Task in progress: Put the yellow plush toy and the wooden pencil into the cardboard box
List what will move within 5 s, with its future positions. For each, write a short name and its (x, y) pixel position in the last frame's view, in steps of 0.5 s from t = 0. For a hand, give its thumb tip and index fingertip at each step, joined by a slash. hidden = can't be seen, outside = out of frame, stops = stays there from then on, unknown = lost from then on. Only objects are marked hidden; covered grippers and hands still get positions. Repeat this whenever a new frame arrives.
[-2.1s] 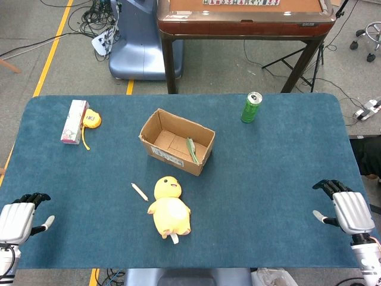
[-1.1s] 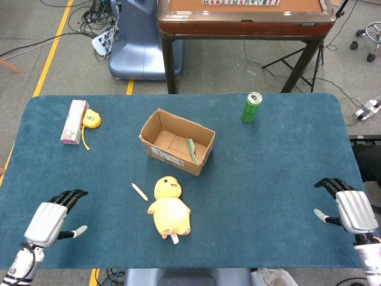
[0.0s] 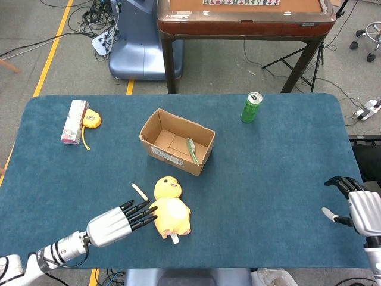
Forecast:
yellow plush toy: (170, 209) (170, 209) (170, 209) (170, 209) (170, 209) (167, 210) (162, 212) (156, 197) (156, 177) (163, 160) (174, 143)
left hand: (138, 232)/(157, 217) (146, 234)/(167, 225) (157, 231)/(179, 224) (163, 229)/(185, 223) (163, 228)/(183, 223) (161, 229)/(179, 227) (156, 230)/(176, 224) (150, 216)/(169, 203) (149, 196)/(168, 179) (157, 183)/(175, 163) (174, 164)/(190, 144)

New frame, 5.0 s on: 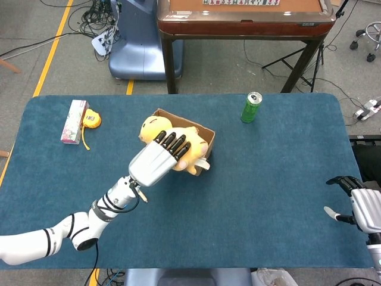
yellow plush toy: (174, 143) (178, 137) (183, 134) (188, 133) (186, 136) (186, 142) stops
left hand: (174, 164)/(190, 144) (182, 157)/(196, 139) (186, 154)/(201, 132) (186, 154)/(205, 126) (179, 158)/(198, 125) (165, 164)/(185, 129) (145, 179)/(165, 146) (127, 194)/(139, 165) (120, 201)/(131, 180) (122, 208)/(138, 190) (128, 206)/(143, 191)

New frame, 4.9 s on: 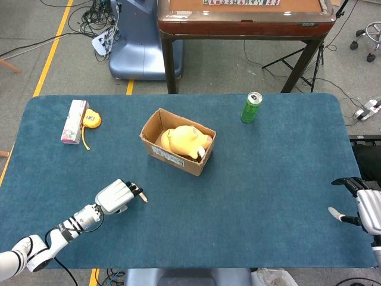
wooden pencil: (140, 192) (140, 192) (140, 192) (140, 192) (140, 192) (139, 193) (140, 193) (137, 195) (133, 194) (127, 188) (126, 173)
left hand: (127, 207)/(142, 191) (132, 203)/(147, 190) (136, 200)/(151, 190) (138, 196)/(151, 187) (138, 196)/(149, 188) (138, 196)/(150, 189) (140, 197)/(150, 191) (138, 198)/(148, 192) (133, 198)/(144, 191) (127, 191)/(139, 184) (126, 177)/(137, 167)

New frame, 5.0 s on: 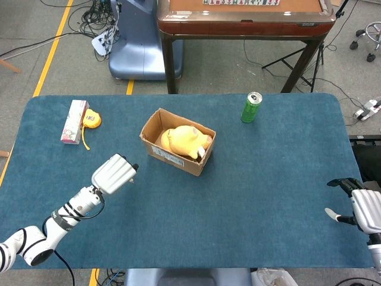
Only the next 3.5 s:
wooden pencil: (126, 173) (148, 161) (167, 149) hidden hidden hidden hidden hidden
left hand: (126, 177)/(137, 167) (148, 166)/(159, 155) (167, 153)/(178, 142) (173, 152)/(186, 135) (173, 157)/(189, 137) (145, 174)/(159, 150) (98, 196)/(106, 171) (77, 212)/(79, 189)
right hand: (325, 209)/(327, 184) (327, 209)/(329, 184) (327, 210)/(329, 185) (327, 210)/(329, 186) (326, 211)/(328, 186) (328, 210)/(330, 185) (326, 211)/(328, 187) (320, 214)/(320, 189)

